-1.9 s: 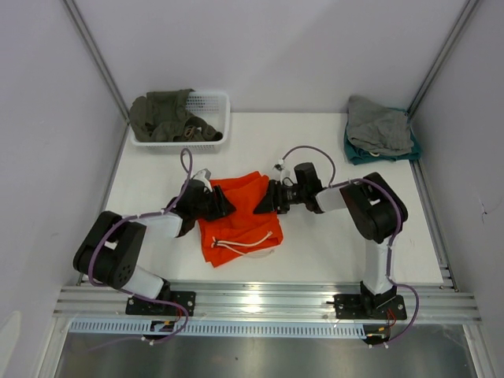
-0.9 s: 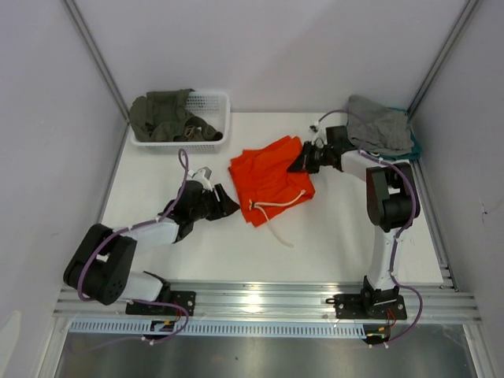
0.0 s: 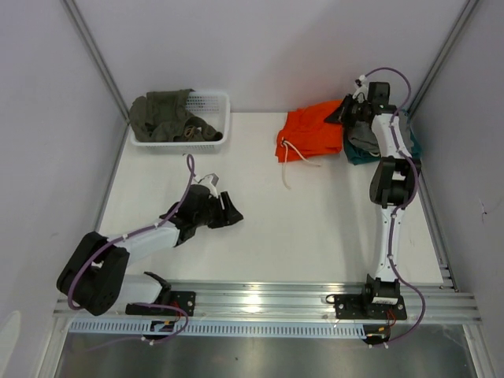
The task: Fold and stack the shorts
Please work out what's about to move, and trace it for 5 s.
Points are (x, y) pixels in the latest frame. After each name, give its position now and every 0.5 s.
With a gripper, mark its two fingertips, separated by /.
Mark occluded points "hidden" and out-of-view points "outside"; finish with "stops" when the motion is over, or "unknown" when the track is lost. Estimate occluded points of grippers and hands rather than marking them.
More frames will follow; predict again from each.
orange shorts with drawstring: (310, 132) (332, 116) (354, 103) (362, 115) (360, 122) (359, 122) (361, 122) (368, 122) (371, 122) stops
grey folded shorts: (379, 128) (379, 128) (379, 128) (379, 128) (379, 128) (379, 128) (380, 128) (384, 128) (387, 129) stops
robot's left gripper: (230, 219)/(242, 217) (232, 220)/(244, 218) (235, 219)/(247, 217) (236, 220)/(249, 219) (238, 222)/(251, 220) (237, 222)/(250, 221) (237, 221)/(251, 220) stops
robot's right gripper: (326, 122)/(326, 122) (348, 92)/(348, 92) (374, 80)/(374, 80) (377, 107)/(377, 107) (390, 112)/(390, 114) (391, 114)/(392, 115) (395, 113)/(395, 113) (403, 117)/(403, 117) (413, 110)/(413, 110) (417, 110)/(417, 110) (404, 111)/(415, 122)

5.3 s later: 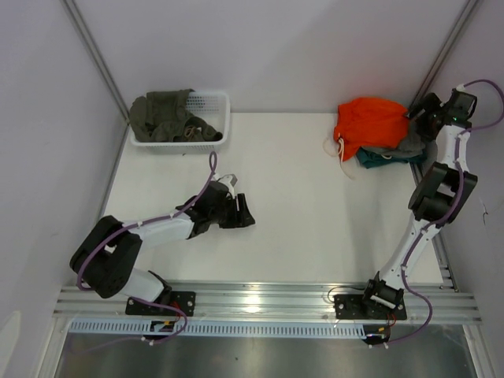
robot's right gripper: (404, 116)/(417, 130) (375, 130)/(386, 149) (350, 140)/(360, 157) (342, 141)/(354, 156) (344, 142)/(357, 157) (344, 136)/(357, 150) (344, 130)/(352, 146) (342, 121)/(348, 137) (350, 114)/(353, 128) (354, 118)/(354, 125) (352, 118)/(351, 122)

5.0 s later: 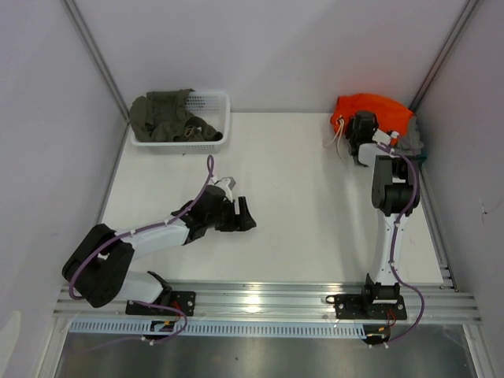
orange shorts with drawstring: (372, 117) (374, 112) (376, 107) (378, 114) (380, 122) (380, 123) (380, 118) (378, 113) (384, 103) (387, 108) (395, 99)
robot's right gripper: (352, 118)/(351, 122) (359, 112)/(357, 116) (365, 97)/(363, 103) (371, 117)/(370, 119) (377, 131)/(376, 134) (381, 118)/(377, 134) (377, 111)/(375, 122) (373, 113)/(373, 115) (382, 88)/(382, 89) (388, 101)/(388, 102) (403, 75)/(403, 76)

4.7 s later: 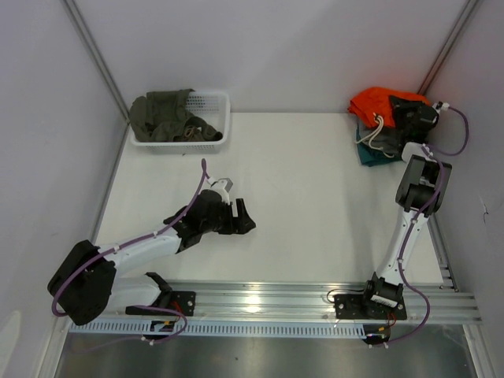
orange shorts with drawstring: (389, 108) (400, 92) (398, 127) stops
robot's right gripper: (391, 97)/(391, 98) (403, 77)/(403, 78) (394, 133)/(393, 134) (396, 123)/(394, 131) (388, 126)/(387, 130) (391, 121)/(388, 141) (396, 132)/(394, 155) (407, 134)/(406, 155) (395, 109)/(395, 109) (378, 122)/(378, 122) (383, 92)/(382, 92)

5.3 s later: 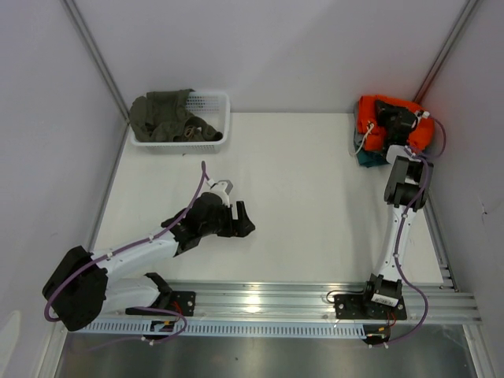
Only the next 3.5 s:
robot's left gripper: (234, 225)/(254, 227) (234, 225)/(254, 226) (233, 221)/(252, 223) (231, 224)/(251, 225) (231, 223)/(251, 224) (229, 220)/(250, 222) (216, 211)/(239, 213) (199, 214)/(222, 216)
robot's right gripper: (376, 101)/(375, 102) (379, 108)/(378, 111) (387, 102)/(386, 106) (386, 131)/(384, 136) (389, 121)/(389, 126) (389, 123)/(391, 135) (363, 166)/(381, 175) (337, 205)/(354, 211)

